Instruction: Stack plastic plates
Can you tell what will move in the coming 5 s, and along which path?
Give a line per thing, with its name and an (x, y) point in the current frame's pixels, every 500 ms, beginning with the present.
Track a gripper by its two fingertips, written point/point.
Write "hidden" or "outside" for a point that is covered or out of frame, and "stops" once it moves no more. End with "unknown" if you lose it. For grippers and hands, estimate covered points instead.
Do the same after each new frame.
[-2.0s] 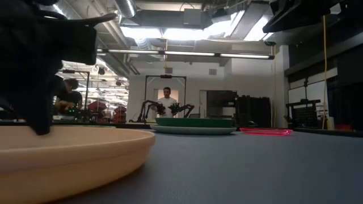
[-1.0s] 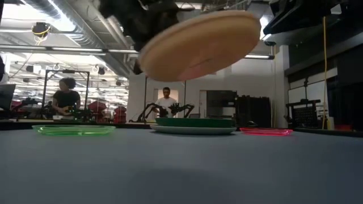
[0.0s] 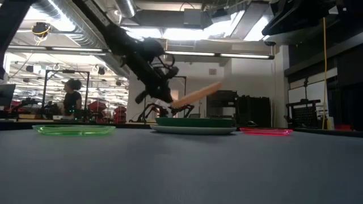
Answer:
peach plastic plate: (196, 96) (196, 105) (197, 110) (197, 112) hidden hidden hidden hidden hidden hidden hidden
robot's left gripper: (173, 106)/(173, 106) (171, 118)/(171, 118) (171, 119)/(171, 119) (171, 119)/(171, 119) (170, 120)/(171, 119) (170, 119)/(172, 118) (176, 109)/(178, 108) (189, 79)/(190, 78) (201, 55)/(203, 53) (207, 50)/(208, 48) (205, 52)/(207, 50)
robot's right gripper: (268, 33)/(263, 33) (267, 33)/(263, 33) (267, 33)/(263, 33) (267, 33)/(263, 33) (267, 33)/(263, 33) (267, 33)/(263, 33) (272, 40)/(267, 40) (263, 42)/(260, 41) (254, 62)/(254, 62) (269, 88)/(268, 87) (263, 113)/(261, 112)

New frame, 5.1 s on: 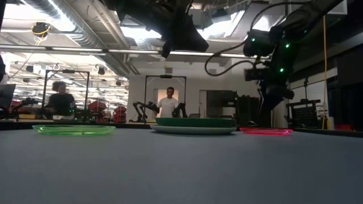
translucent pink plate: (266, 131) (266, 131) (266, 131) (266, 131) (263, 131) (260, 131) (258, 130) (254, 120) (242, 103) (221, 90) (205, 90)
robot's left gripper: (205, 52)/(207, 50) (205, 52)/(207, 50) (205, 52)/(207, 50) (205, 52)/(207, 50) (205, 52)/(207, 50) (205, 50)/(207, 48) (192, 46)/(193, 44) (160, 58)/(161, 56) (157, 58)/(157, 57) stops
robot's right gripper: (260, 116)/(259, 115) (258, 128)/(257, 126) (258, 134)/(257, 132) (258, 134)/(257, 132) (258, 134)/(258, 132) (258, 133)/(258, 133) (259, 131)/(259, 131) (252, 118)/(252, 118) (245, 99)/(245, 99) (223, 84)/(223, 84) (209, 81)/(209, 81)

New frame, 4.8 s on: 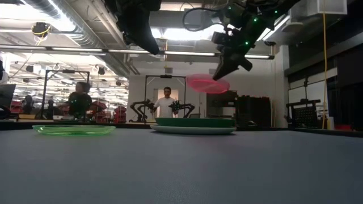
translucent pink plate: (208, 84) (201, 100) (196, 113) hidden hidden hidden hidden hidden hidden hidden hidden
robot's left gripper: (157, 58)/(157, 56) (157, 58)/(158, 56) (157, 58)/(158, 56) (157, 57)/(158, 56) (157, 57)/(158, 56) (152, 62)/(153, 60) (124, 82)/(125, 80) (107, 102)/(107, 101) (79, 126)/(81, 124) (80, 132)/(82, 130) (77, 137)/(80, 135)
robot's right gripper: (214, 79)/(214, 79) (205, 96)/(205, 96) (205, 112)/(205, 112) (205, 116)/(205, 116) (206, 116)/(205, 115) (215, 113)/(213, 112) (223, 80)/(219, 78) (231, 72)/(227, 70) stops

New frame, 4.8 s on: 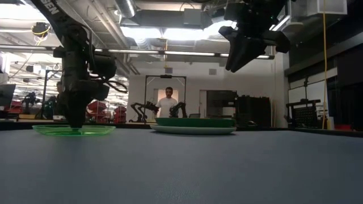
translucent green plate: (74, 130) (77, 131) (79, 131) (82, 131) (128, 92) (175, 52) (183, 72) (191, 92) (196, 106) (196, 111) (195, 117)
robot's left gripper: (77, 137)/(80, 135) (78, 137)/(79, 136) (79, 137)/(79, 137) (80, 135)/(80, 135) (108, 114)/(108, 114) (153, 62)/(153, 62) (173, 62)/(173, 62) (173, 97)/(173, 97) (175, 111)/(175, 111) (174, 113)/(174, 113) (174, 119)/(174, 119)
robot's right gripper: (231, 72)/(227, 70) (231, 72)/(227, 70) (233, 73)/(229, 71) (253, 67)/(247, 65) (277, 43)/(271, 42) (276, 40)/(270, 39) stops

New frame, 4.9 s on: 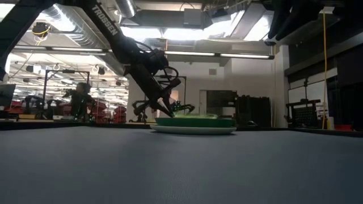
robot's left gripper: (174, 119)/(174, 119) (174, 119)/(174, 119) (174, 119)/(174, 119) (172, 120)/(176, 118) (173, 121)/(177, 117) (177, 107)/(181, 103) (188, 89)/(191, 84) (195, 86)/(199, 82) stops
robot's right gripper: (275, 40)/(270, 38) (276, 40)/(270, 38) (276, 40)/(270, 38) (276, 40)/(270, 38) (287, 46)/(280, 45) (312, 58)/(303, 58) (352, 80)/(338, 83) outside outside outside outside

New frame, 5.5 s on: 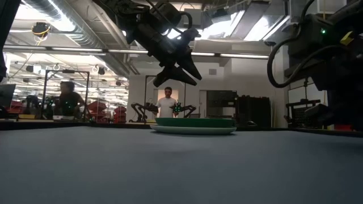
translucent orange plate: hidden hidden (357, 116) (295, 94) (233, 72) (204, 78) (199, 103) (198, 108) (199, 109) hidden hidden
robot's left gripper: (196, 86)/(200, 82) (196, 86)/(200, 82) (196, 77)/(200, 72) (186, 45)/(188, 39) (179, 28)/(181, 22) stops
robot's right gripper: outside outside outside (288, 90)/(288, 90) (226, 63)/(226, 63) (213, 71)/(213, 71) (209, 97)/(209, 97) (209, 106)/(209, 106) (210, 107)/(210, 107) (210, 107)/(211, 108) (210, 108)/(212, 109)

